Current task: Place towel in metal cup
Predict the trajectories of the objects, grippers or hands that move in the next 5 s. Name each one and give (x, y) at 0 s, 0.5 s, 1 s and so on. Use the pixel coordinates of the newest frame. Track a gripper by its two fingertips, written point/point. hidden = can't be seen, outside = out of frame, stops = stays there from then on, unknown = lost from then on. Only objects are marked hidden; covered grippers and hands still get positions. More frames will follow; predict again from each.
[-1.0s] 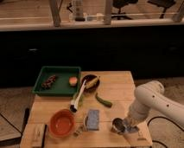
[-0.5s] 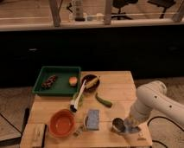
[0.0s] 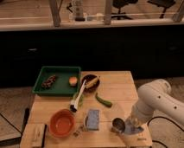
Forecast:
blue-gray towel: (133, 129) (130, 127) (126, 126) (124, 125) (122, 125) (120, 124) (120, 124) (122, 125) (130, 129) stops
robot's right gripper: (135, 126)/(134, 125) (133, 126)/(131, 125) (127, 125)/(125, 124) (125, 124)/(124, 123) (123, 123)/(122, 122) (121, 122)/(118, 120) (128, 126)/(112, 117) (132, 128)/(110, 115) stops

